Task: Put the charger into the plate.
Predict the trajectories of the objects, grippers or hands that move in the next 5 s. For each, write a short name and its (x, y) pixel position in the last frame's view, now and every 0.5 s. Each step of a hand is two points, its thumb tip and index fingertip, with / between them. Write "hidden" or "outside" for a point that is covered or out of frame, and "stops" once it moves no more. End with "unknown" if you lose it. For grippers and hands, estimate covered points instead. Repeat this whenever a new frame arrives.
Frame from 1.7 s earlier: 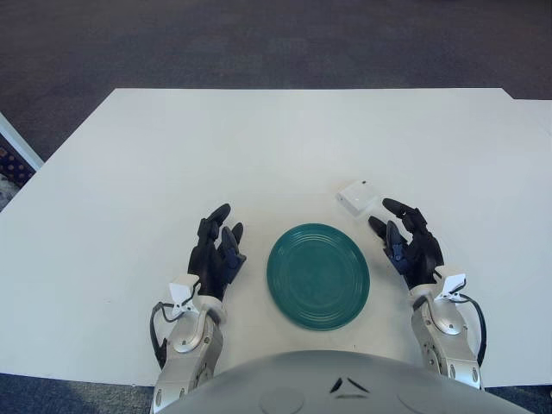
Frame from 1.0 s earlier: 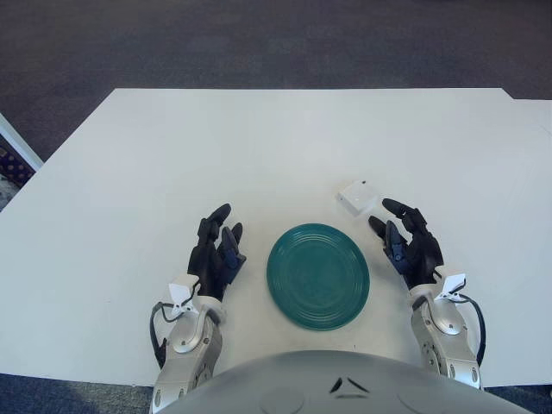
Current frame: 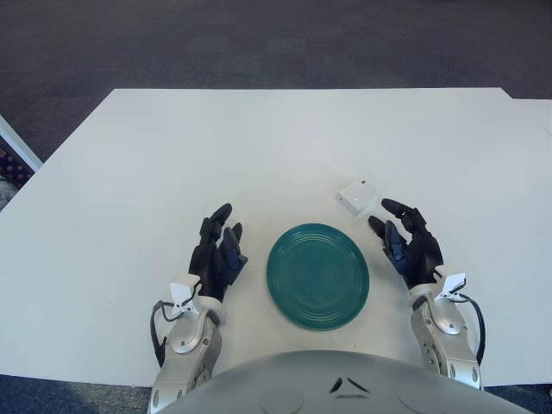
right robot hand: (389, 222)/(384, 202) (393, 215)/(389, 196) (386, 191)/(395, 155) (364, 185)/(363, 135) (353, 197)/(339, 147) (354, 208)/(338, 161) (355, 218)/(337, 174) (356, 225)/(339, 182) (353, 221)/(339, 183) (353, 217)/(339, 181) (357, 215)/(344, 181)

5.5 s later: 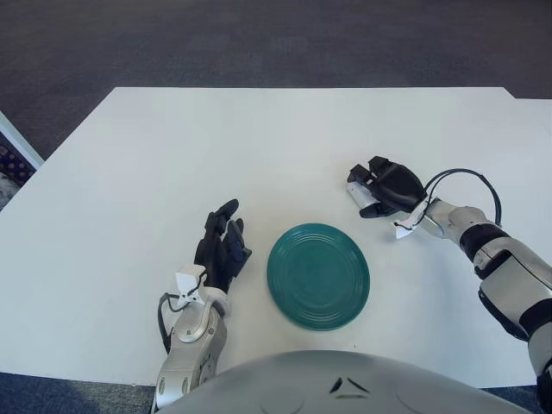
white charger: (366, 192) (370, 192) (366, 184) (346, 193) (327, 237) (321, 271) (322, 282) (326, 280) (319, 284) (309, 289) (309, 287)
right robot hand: (361, 214)/(349, 180) (364, 214)/(352, 180) (360, 207)/(346, 171) (342, 219)/(323, 178) (333, 266)/(300, 220) (336, 297)/(292, 254) (339, 307)/(294, 267) (341, 305)/(299, 267) (337, 306)/(290, 263) (332, 307)/(277, 257) (333, 291)/(282, 241)

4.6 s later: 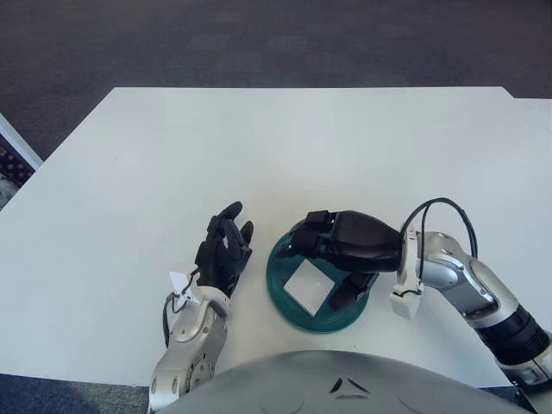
left robot hand: (229, 221)/(240, 204) (229, 219)/(240, 202) (237, 220)/(242, 201) (227, 225)/(235, 205) (216, 231)/(228, 209) (213, 233)/(227, 211) (214, 234)/(228, 210) (218, 236)/(229, 208) (222, 237)/(230, 206) stops
right robot hand: (333, 306)/(277, 255) (333, 287)/(283, 237) (365, 185)/(340, 152) (381, 199)/(358, 171) (397, 213)/(377, 191) (395, 216)/(376, 197) (389, 223)/(370, 195) (386, 223)/(376, 188) (386, 221)/(383, 183) stops

